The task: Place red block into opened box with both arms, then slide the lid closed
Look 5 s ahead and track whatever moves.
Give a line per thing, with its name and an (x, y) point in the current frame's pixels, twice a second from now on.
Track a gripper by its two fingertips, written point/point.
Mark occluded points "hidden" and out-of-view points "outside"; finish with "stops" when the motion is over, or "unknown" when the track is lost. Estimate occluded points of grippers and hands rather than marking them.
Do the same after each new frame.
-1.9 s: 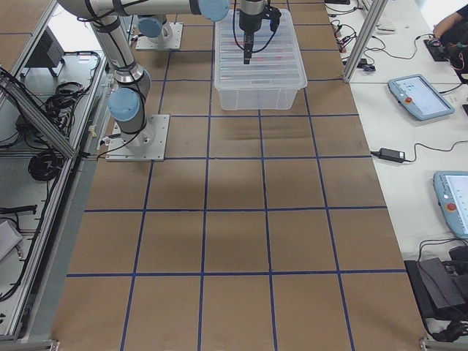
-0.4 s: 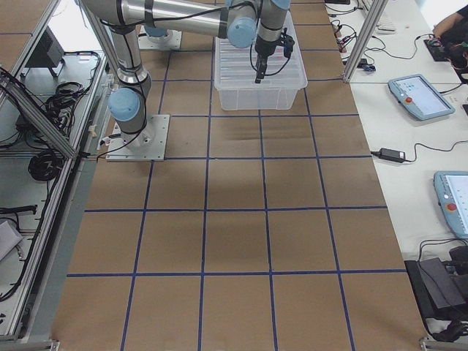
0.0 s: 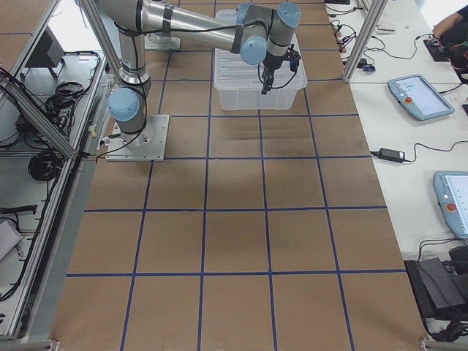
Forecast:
clear plastic lid: (258, 47) (258, 47) (258, 48) (258, 49) (259, 54) (259, 57) (260, 61) (260, 66) (260, 71) (261, 73) (261, 75)
robot's left gripper: outside outside/(249, 5) (251, 8)/(247, 15) (251, 12)/(247, 18) (248, 15)/(245, 21) (249, 18)/(247, 24) (250, 20)/(249, 24) (255, 9)/(254, 12) outside outside/(256, 0) (255, 8)/(255, 11)
robot's right gripper: (264, 78)/(263, 93) (266, 85)/(265, 100) (266, 86)/(264, 102) (267, 88)/(265, 104) (270, 94)/(268, 110) (273, 97)/(271, 113) (274, 103)/(272, 119) (274, 111)/(273, 128) (275, 115)/(274, 132) (276, 119)/(276, 136) (276, 121)/(276, 138)

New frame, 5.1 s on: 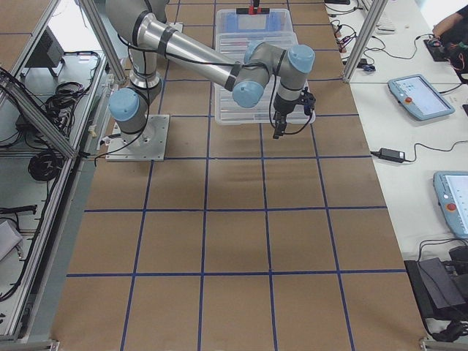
robot's left gripper: (255, 9)/(255, 12) (255, 16)/(256, 19) (256, 28)/(257, 31) (255, 34)/(255, 37) (253, 37)/(254, 40) (255, 31)/(256, 39) (260, 17)/(262, 26) outside/(261, 1) outside stops
robot's right gripper: (276, 120)/(276, 138) (277, 114)/(277, 131) (276, 100)/(275, 117) (273, 85)/(273, 101) (271, 85)/(272, 102) (272, 86)/(272, 102) (272, 85)/(272, 102) (271, 86)/(272, 102) (272, 94)/(273, 111) (277, 116)/(277, 134) (276, 127)/(276, 145)

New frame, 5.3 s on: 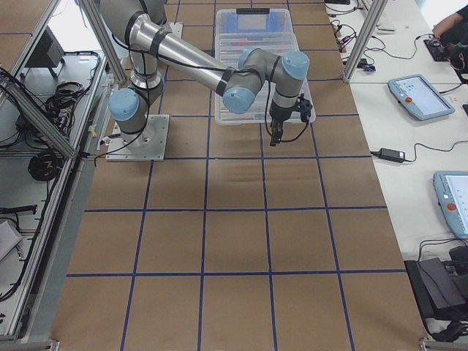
clear plastic lid: (261, 75) (260, 75) (260, 69) (260, 62) (259, 55) (259, 50) stops
robot's right gripper: (273, 128)/(273, 145) (270, 125)/(270, 143) (270, 118)/(268, 135) (271, 106)/(268, 122) (271, 97)/(267, 112) (271, 92)/(267, 107) (271, 90)/(267, 105) (271, 88)/(268, 102) (266, 73)/(261, 87) (257, 58)/(254, 72) (256, 53)/(253, 69)

